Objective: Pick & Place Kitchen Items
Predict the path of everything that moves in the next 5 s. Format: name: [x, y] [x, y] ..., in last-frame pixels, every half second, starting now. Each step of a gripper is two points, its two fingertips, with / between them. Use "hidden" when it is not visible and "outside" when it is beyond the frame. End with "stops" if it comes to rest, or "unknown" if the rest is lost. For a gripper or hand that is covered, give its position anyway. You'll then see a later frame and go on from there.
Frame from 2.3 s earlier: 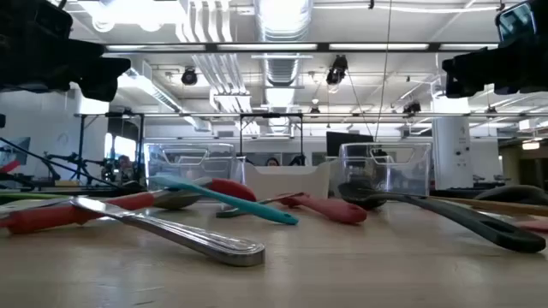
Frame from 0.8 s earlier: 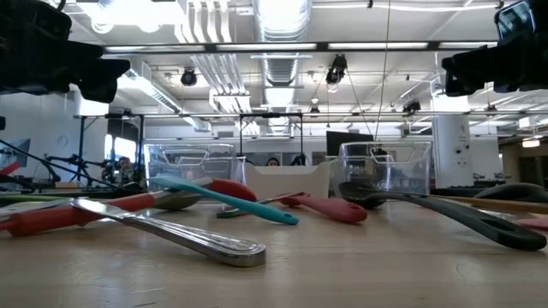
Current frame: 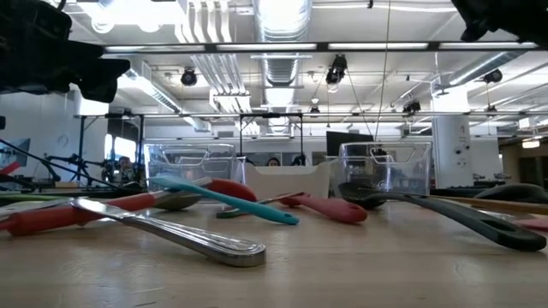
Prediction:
wooden spatula: [497, 205] [497, 205] [497, 205] [497, 205] [497, 205] [497, 205] [497, 205] [497, 205] [487, 188] [428, 123] [348, 81]
robot's left gripper: [129, 76]/[103, 64] [129, 76]/[103, 64] [129, 74]/[103, 63] [130, 13]/outside [141, 24]/[128, 10] [143, 28]/[134, 16] [144, 30]/[135, 20] [143, 27]/[136, 18] [143, 27]/[136, 19] [143, 27]/[136, 18] [140, 20]/[134, 9]
robot's right gripper: outside outside outside outside/[379, 4] [406, 61]/[401, 67] [427, 110]/[419, 117] [458, 164]/[443, 172] [480, 210]/[463, 215] [466, 217]/[464, 218] [413, 120]/[412, 121] [323, 76]/[323, 77]

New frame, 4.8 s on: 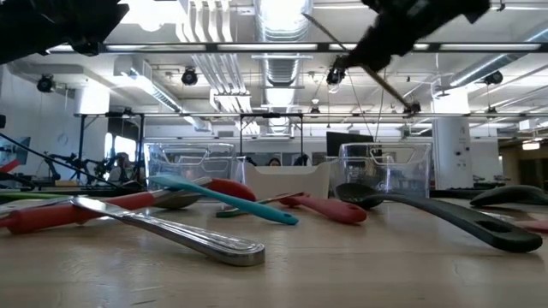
wooden spatula: [361, 64] [329, 105] [321, 137] [315, 155] [310, 163] [307, 165] [303, 170] [296, 175] stops
robot's left gripper: [140, 18]/[134, 8] [141, 22]/[135, 11] [142, 26]/[136, 16] [142, 27]/[136, 16] [142, 27]/[136, 16] [142, 27]/[136, 16] [142, 27]/[136, 16] [143, 27]/[136, 17] [142, 27]/[137, 17] [144, 31]/[137, 21] [144, 32]/[138, 22]
robot's right gripper: [343, 64]/[342, 64] [305, 105]/[305, 106] [299, 148]/[300, 148] [297, 167]/[297, 167] [292, 172]/[292, 172] [286, 171]/[286, 171] [289, 182]/[289, 182] [284, 178]/[288, 180] [290, 138]/[294, 142] [296, 72]/[297, 77] [261, 77]/[260, 82]

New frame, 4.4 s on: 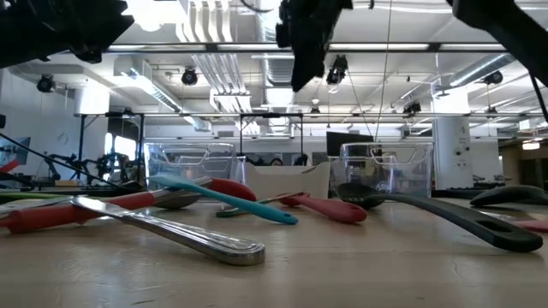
teal silicone spatula: [220, 197] [220, 197] [220, 197] [220, 197] [220, 197] [220, 197] [220, 197] [220, 197] [226, 192] [236, 154] [240, 78]
robot's left gripper: [143, 30]/[137, 20] [144, 32]/[138, 22] [144, 32]/[138, 22] [151, 43]/[144, 33] [196, 57]/[191, 50] [231, 78]/[221, 76] [241, 131]/[219, 128] [218, 187]/[191, 189] [210, 209]/[192, 212] [222, 166]/[219, 166] [246, 73]/[246, 72]
robot's right gripper: [295, 83]/[296, 87] [274, 70]/[273, 76] [243, 114]/[244, 120] [279, 118]/[280, 125] [335, 90]/[336, 92] [368, 80]/[369, 81] stops

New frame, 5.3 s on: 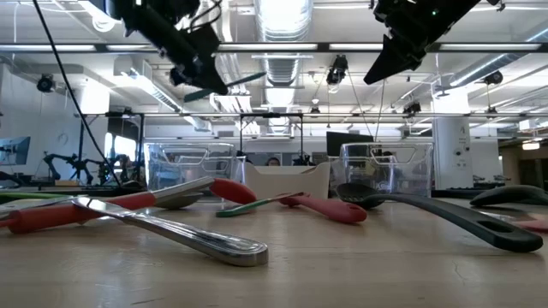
teal silicone spatula: [222, 87] [212, 138] [200, 148] [191, 155] [192, 172] [197, 195] stops
robot's left gripper: [224, 95]/[225, 95] [215, 146]/[216, 145] [205, 159]/[208, 158] [201, 169]/[203, 168] [206, 184]/[209, 184] [199, 171]/[212, 168] [196, 106]/[206, 99] [169, 77]/[171, 70] [150, 91]/[145, 85] [151, 96]/[148, 92] [152, 101]/[153, 104]
robot's right gripper: [366, 82]/[367, 83] [367, 83]/[368, 84] [368, 84]/[369, 85] [367, 84]/[369, 85] [368, 84]/[369, 85] [368, 85]/[370, 86] [371, 88]/[372, 88] [371, 88]/[372, 88] [370, 87]/[372, 88] [404, 109]/[406, 111] [443, 127]/[447, 128]

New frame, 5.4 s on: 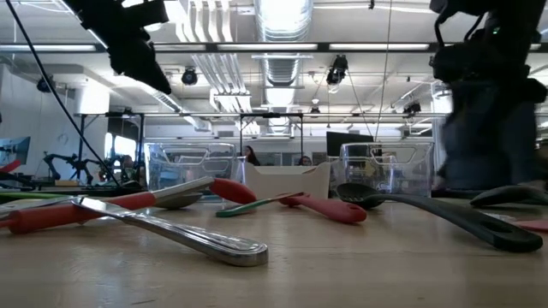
black serving spoon with label: [517, 195] [517, 195] [516, 194] [515, 193] [510, 144] [485, 58] [461, 51] [449, 81] [426, 97] [419, 109] [415, 121]
robot's left gripper: [167, 83]/[169, 90] [189, 59]/[193, 68] [196, 64]/[200, 71] [200, 67]/[205, 69] [195, 63]/[200, 63] [187, 63]/[193, 60] [198, 47]/[203, 40] [149, 49]/[153, 41] [140, 50]/[140, 44] [142, 49]/[144, 42] [153, 38]/[153, 29]
robot's right gripper: [473, 138]/[479, 140] [539, 153]/outside [546, 181]/outside [536, 217]/outside [531, 166]/[532, 167] [451, 48]/[451, 49] [424, 61]/[425, 61] [398, 94]/[399, 94] [381, 117]/[381, 117] [362, 138]/[363, 138] [368, 146]/[368, 147]

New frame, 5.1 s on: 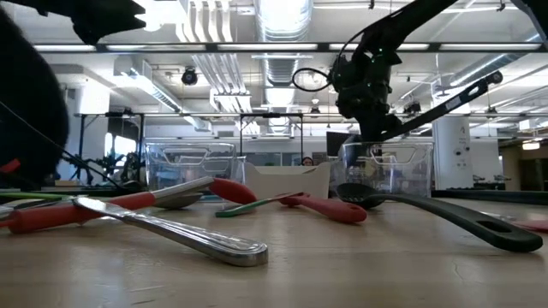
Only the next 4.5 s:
black serving spoon with label: [414, 123] [410, 137] [411, 145] [409, 149] [407, 153] stops
robot's left gripper: [156, 34]/[156, 25] [169, 28]/[171, 20] [178, 25]/[179, 15] [179, 26]/[179, 16] [179, 25]/[180, 15] [184, 28]/[184, 19] [183, 29]/[179, 18] [175, 57]/[169, 49] [166, 82]/[161, 76] [159, 110]/[148, 106]
robot's right gripper: [366, 148]/[366, 148] [366, 160]/[367, 160] [365, 169]/[365, 169] [364, 171]/[367, 172] [365, 137]/[369, 141] [366, 54]/[367, 59] [383, 32]/[383, 37] [421, 59]/[420, 62] [432, 68]/[431, 71] [427, 71]/[426, 73]

